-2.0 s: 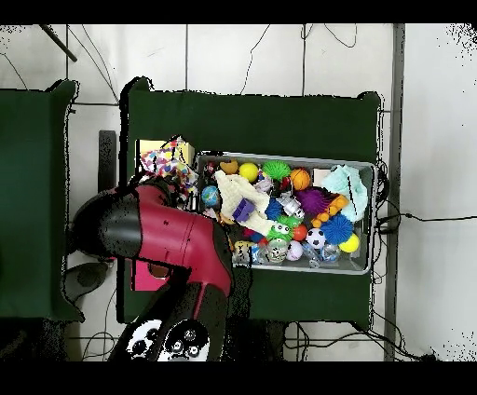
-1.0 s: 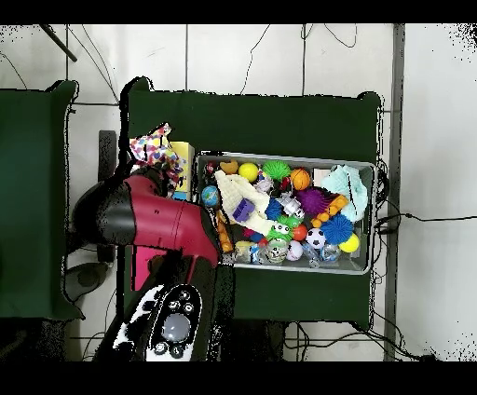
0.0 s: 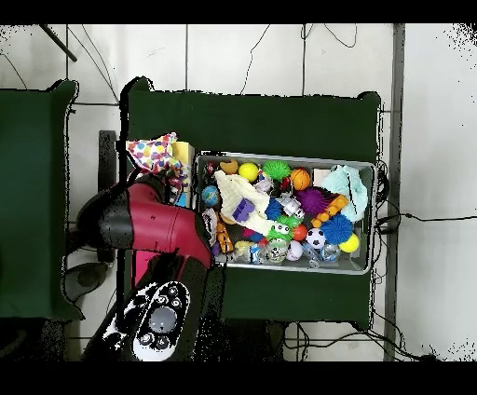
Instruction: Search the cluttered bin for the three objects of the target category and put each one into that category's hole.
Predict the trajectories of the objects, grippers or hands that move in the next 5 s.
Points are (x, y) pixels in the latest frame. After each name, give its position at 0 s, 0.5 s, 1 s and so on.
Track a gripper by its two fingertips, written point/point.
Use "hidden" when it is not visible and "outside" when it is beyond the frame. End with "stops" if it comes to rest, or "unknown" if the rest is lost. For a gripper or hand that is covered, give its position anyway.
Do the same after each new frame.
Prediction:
colorful polka-dot cloth: (159, 157) (161, 158) (162, 159) (162, 160) (163, 162) (166, 165) stops
gripper: (170, 173)/(170, 173) (175, 172)/(175, 172) (176, 173)/(176, 173) (172, 175)/(172, 175) (173, 176)/(173, 176) (166, 175)/(181, 181) (165, 175)/(180, 181) (153, 174)/(169, 180) (156, 175)/(172, 181) (170, 179)/(172, 180) (172, 183)/(172, 183)

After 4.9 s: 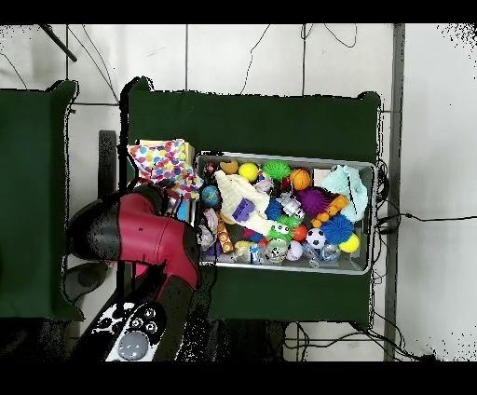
gripper: (172, 182)/(172, 182) (169, 182)/(169, 182) (168, 178)/(168, 178) (170, 178)/(170, 178) (169, 178)/(169, 178) (161, 173)/(161, 173) (154, 171)/(154, 171) (158, 170)/(158, 170) (165, 164)/(165, 164) (166, 165)/(166, 165) (167, 172)/(167, 172)

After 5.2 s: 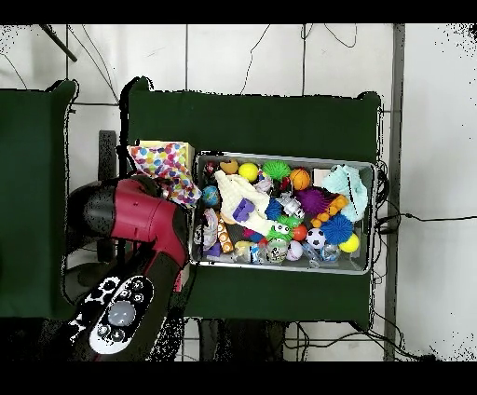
gripper: (166, 181)/(166, 181) (164, 181)/(164, 181) (161, 180)/(161, 180) (161, 179)/(161, 179) (161, 179)/(161, 179) (159, 172)/(159, 172) (160, 167)/(160, 167) stops

